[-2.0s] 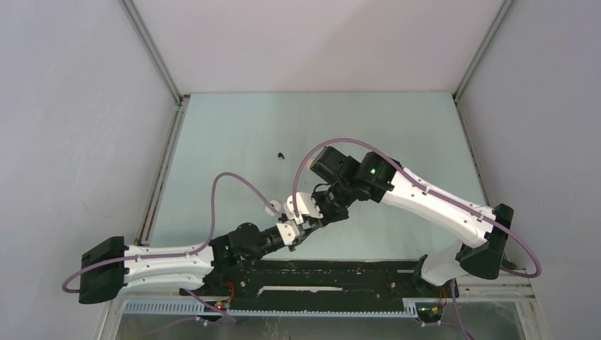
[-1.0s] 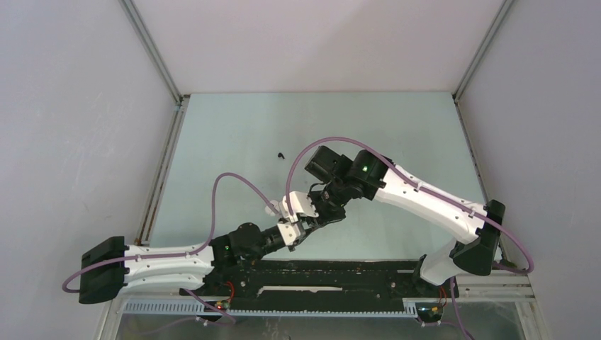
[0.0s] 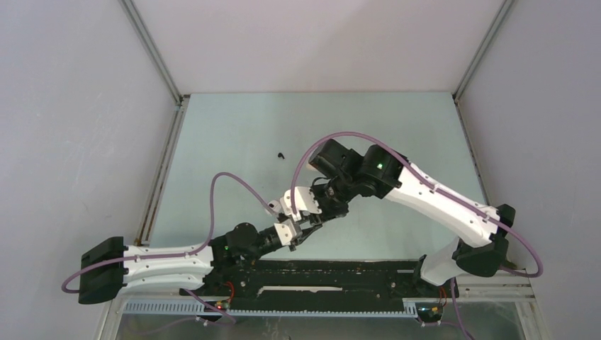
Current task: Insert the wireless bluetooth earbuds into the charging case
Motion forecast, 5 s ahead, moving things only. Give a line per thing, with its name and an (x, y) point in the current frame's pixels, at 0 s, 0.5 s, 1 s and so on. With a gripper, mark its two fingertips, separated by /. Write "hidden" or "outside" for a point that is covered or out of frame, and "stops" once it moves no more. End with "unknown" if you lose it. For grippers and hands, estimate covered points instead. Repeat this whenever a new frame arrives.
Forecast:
black charging case: (316, 217) (316, 212) (317, 207) (323, 208) (321, 206) (318, 203) (300, 197) (290, 195) (281, 193) stops
robot's left gripper: (319, 218)/(322, 223) (316, 213)/(319, 218) (318, 209)/(320, 214) (326, 212)/(328, 217) (327, 213)/(329, 219) (327, 214)/(329, 220) (300, 201)/(303, 206) (285, 199)/(288, 204) stops
robot's right gripper: (320, 219)/(316, 211) (341, 188)/(339, 170) (334, 216)/(325, 192) (329, 215)/(322, 194) (327, 208)/(322, 189) (328, 193)/(323, 173) (314, 158)/(318, 145) (276, 153)/(285, 145) (270, 152)/(277, 145) (278, 155)/(284, 147) (275, 161)/(281, 151)

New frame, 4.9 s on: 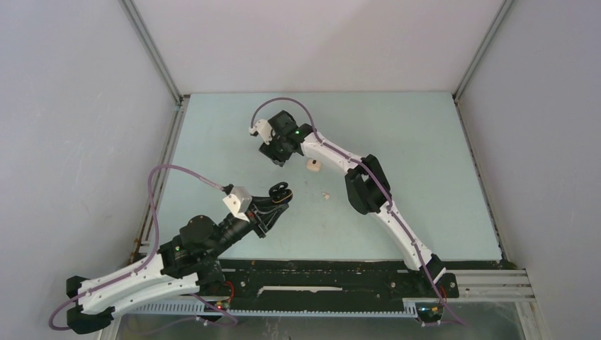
robot's right gripper: (276, 162)/(282, 152) (275, 162)/(282, 150) (275, 161)/(280, 147) (280, 154)/(283, 142) (290, 154)/(293, 147) (293, 155)/(294, 153) (287, 153)/(293, 142) (277, 148)/(282, 135) (286, 148)/(290, 134) (309, 157)/(313, 145) (317, 164)/(323, 156)

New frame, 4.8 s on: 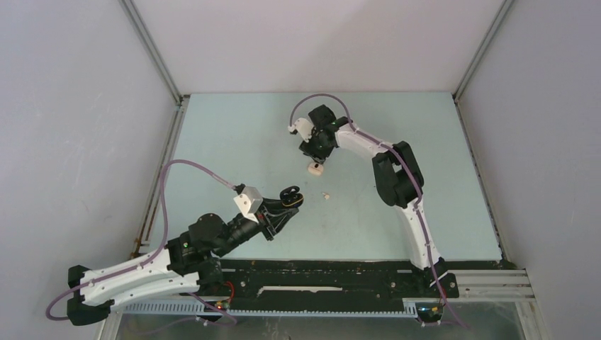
robot's right gripper: (317, 162)/(322, 152) (309, 152)/(318, 146) (301, 147)/(312, 140) (304, 151)/(314, 144) (308, 146)/(318, 139) (309, 149)/(319, 141) (300, 158)/(308, 148) (301, 161)/(309, 151) (302, 153)/(313, 145) (307, 152)/(316, 146) (307, 155)/(315, 149)

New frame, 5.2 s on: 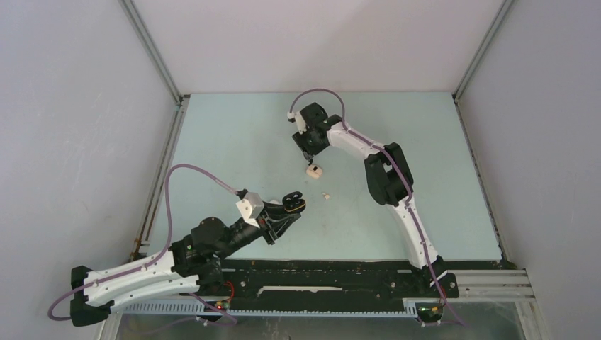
black charging case: (294, 202) (294, 203) (295, 203) (297, 204) (303, 202) (306, 199) (310, 204) stops
black earbud: (310, 162) (310, 163) (312, 163) (317, 161) (336, 145) hidden hidden hidden hidden hidden hidden
robot's left gripper: (297, 209)/(300, 213) (297, 209)/(300, 214) (298, 209)/(301, 214) (299, 209)/(302, 213) (305, 208)/(309, 212) (309, 205)/(312, 209) (312, 209)/(315, 214) stops
robot's right gripper: (306, 158)/(314, 152) (305, 162)/(313, 156) (309, 161)/(311, 159) (322, 160)/(322, 160) (337, 138)/(337, 137) (341, 159)/(341, 159) (322, 193)/(322, 192) (319, 195)/(319, 194) (317, 199)/(317, 199) stops

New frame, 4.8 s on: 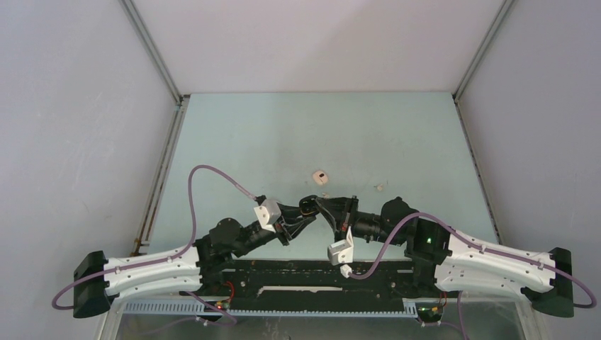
robot's left gripper: (312, 210)/(315, 215) (312, 211)/(315, 215) (312, 213)/(314, 217) (312, 210)/(314, 215) (314, 213)/(317, 218) (313, 212)/(316, 217) (310, 199)/(314, 201) (307, 213)/(310, 214) (304, 218)/(314, 220) (290, 201)/(305, 203) (313, 173)/(330, 172)
robot's right gripper: (315, 202)/(315, 202) (315, 204)/(315, 202) (316, 211)/(315, 203) (317, 221)/(313, 197) (320, 218)/(315, 184) (327, 239)/(318, 205) (362, 184)/(373, 159) (363, 183)/(377, 165) (352, 180)/(365, 164) (344, 181)/(358, 164) (363, 160)/(382, 149)

